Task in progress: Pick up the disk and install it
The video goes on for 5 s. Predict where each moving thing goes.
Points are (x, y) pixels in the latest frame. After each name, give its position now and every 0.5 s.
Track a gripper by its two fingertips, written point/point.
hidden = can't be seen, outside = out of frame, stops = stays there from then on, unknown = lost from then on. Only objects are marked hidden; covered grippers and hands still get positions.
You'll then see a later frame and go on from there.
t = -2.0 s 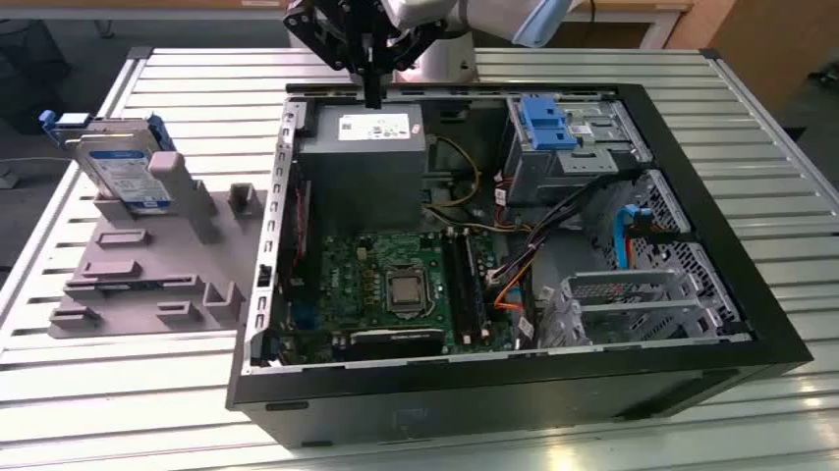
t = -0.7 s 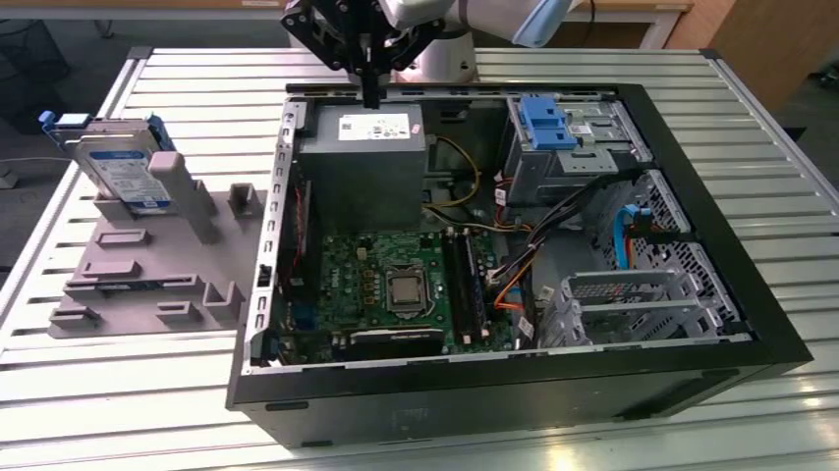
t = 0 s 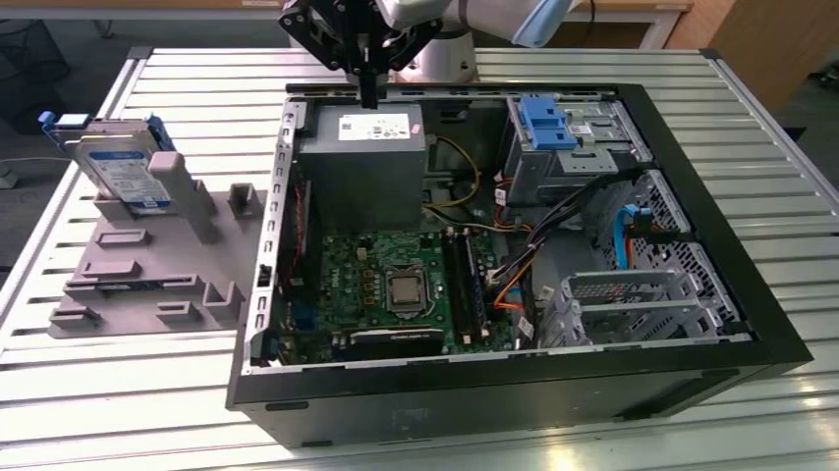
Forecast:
gripper: (375, 105)/(375, 105) (374, 105)/(373, 105) (371, 105)/(370, 105) (368, 105)/(367, 105) (366, 105)/(365, 105) (364, 105)/(363, 105) (361, 104)/(360, 104) (358, 103)/(357, 103) (355, 103)/(354, 103) stops

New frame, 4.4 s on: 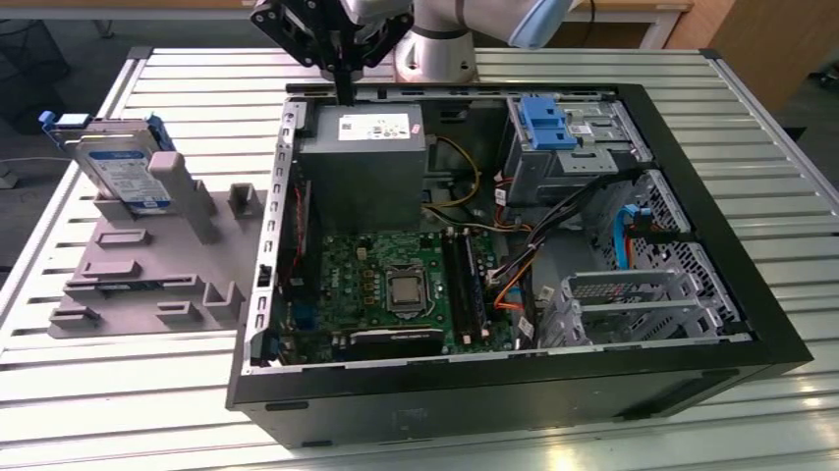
gripper: (352, 102)/(351, 102) (349, 101)/(348, 101) (348, 101)/(347, 101) (348, 101)/(347, 101) (347, 101)/(346, 101) (345, 101)/(344, 101) (340, 102)/(339, 102) (337, 99)/(336, 99) (329, 98)/(328, 98) (314, 98)/(313, 98) (310, 98)/(309, 98)

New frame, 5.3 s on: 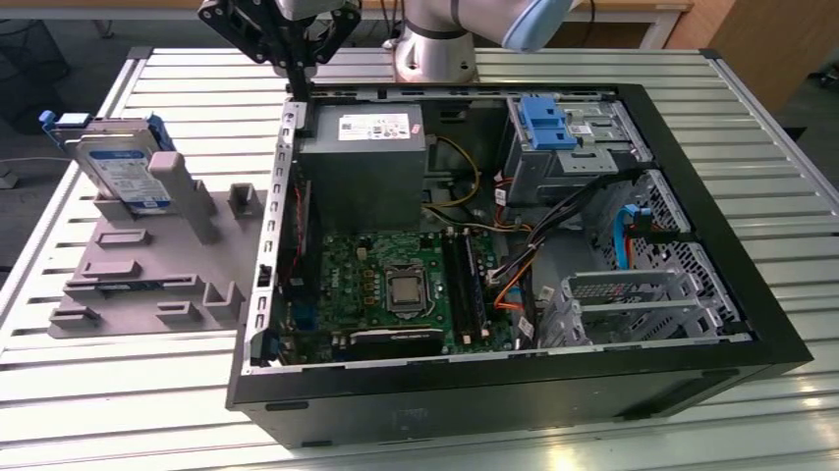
gripper: (310, 98)/(309, 98) (309, 98)/(309, 98) (305, 99)/(304, 99) (299, 99)/(298, 99) (294, 99)/(293, 99) (290, 100)/(289, 100) (287, 101)/(286, 101) (284, 101)/(283, 101) (282, 102)/(281, 102) stops

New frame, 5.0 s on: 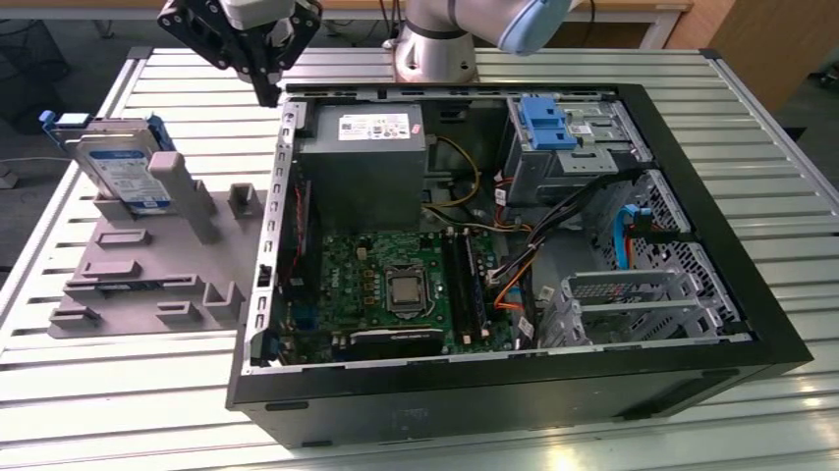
gripper: (277, 103)/(276, 103) (274, 104)/(273, 104) (271, 105)/(270, 105) (269, 105)/(269, 105) (268, 106)/(268, 106) (265, 106)/(264, 106) (262, 107)/(261, 107) stops

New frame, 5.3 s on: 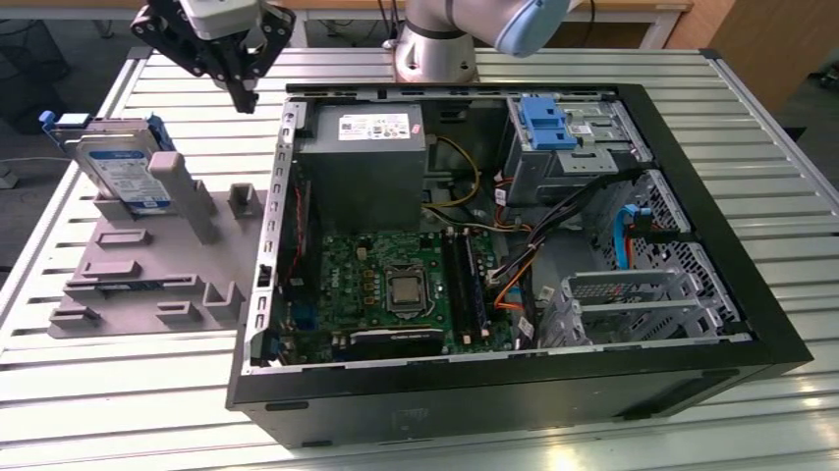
gripper: (254, 109)/(253, 109) (247, 109)/(246, 109) (246, 109)/(245, 109) (244, 110)/(243, 110) (243, 110)/(242, 110) (242, 110)/(242, 110) (240, 110)/(239, 110) (236, 110)/(236, 110) (234, 110)/(233, 110) (231, 110)/(230, 110) (225, 110)/(225, 110)

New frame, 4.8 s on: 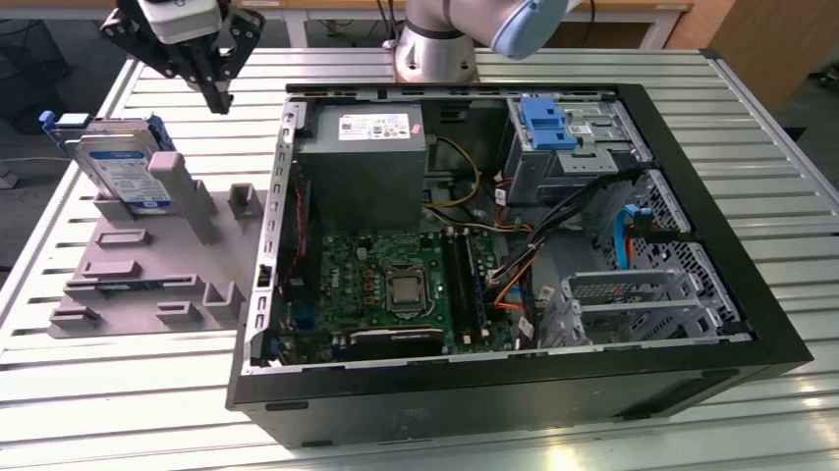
gripper: (228, 110)/(228, 110) (223, 110)/(222, 110) (222, 110)/(222, 110) (215, 110)/(215, 110) (202, 107)/(202, 107) (193, 109)/(192, 109) (177, 106)/(176, 106) (171, 105)/(170, 105) (170, 105)/(169, 105) stops

